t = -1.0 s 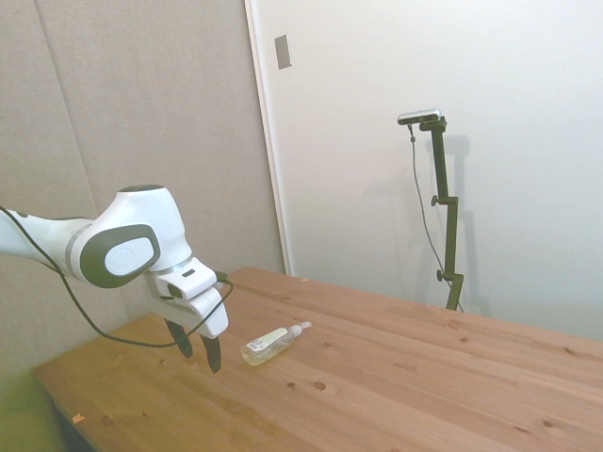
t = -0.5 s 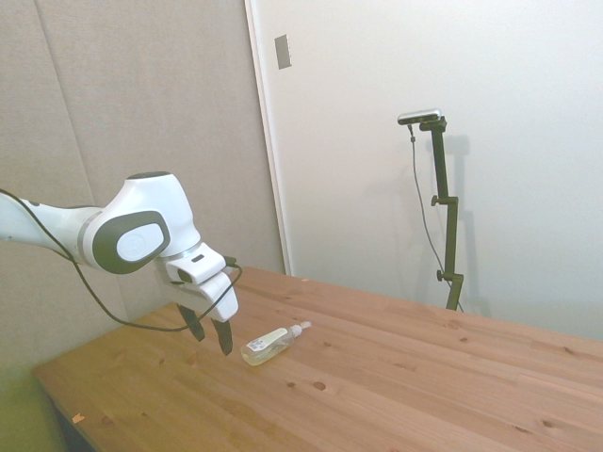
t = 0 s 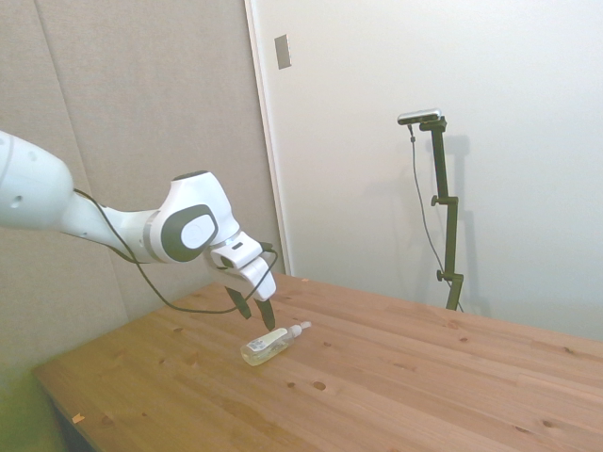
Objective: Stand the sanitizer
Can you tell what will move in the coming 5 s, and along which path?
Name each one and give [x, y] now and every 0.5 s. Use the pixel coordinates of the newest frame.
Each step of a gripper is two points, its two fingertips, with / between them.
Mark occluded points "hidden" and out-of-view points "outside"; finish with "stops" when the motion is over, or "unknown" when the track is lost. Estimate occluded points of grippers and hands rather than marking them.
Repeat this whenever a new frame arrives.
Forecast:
clear sanitizer pump bottle: [271, 345] [271, 345] [271, 345] [271, 345] [274, 345] [275, 339] [277, 331] [281, 317] [302, 299] [315, 301] [317, 307]
gripper: [270, 324]/[249, 314] [299, 316]/[281, 305] [312, 328]/[294, 318] [313, 336]/[295, 326] [315, 337]/[302, 329] [312, 336]/[306, 332] [310, 315]/[308, 314] [295, 280]/[293, 279] [307, 264]/[305, 263] [320, 271]/[318, 270] [319, 275]/[318, 274]

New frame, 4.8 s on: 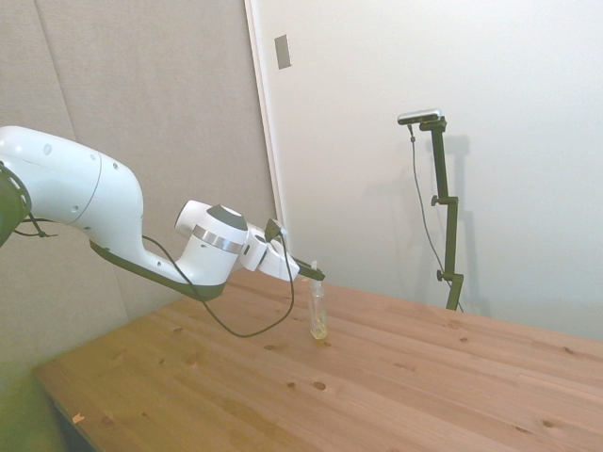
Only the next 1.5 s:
gripper: [320, 275]/[318, 273] [319, 279]/[316, 275] [310, 291]/[301, 281] [272, 311]/[258, 299]

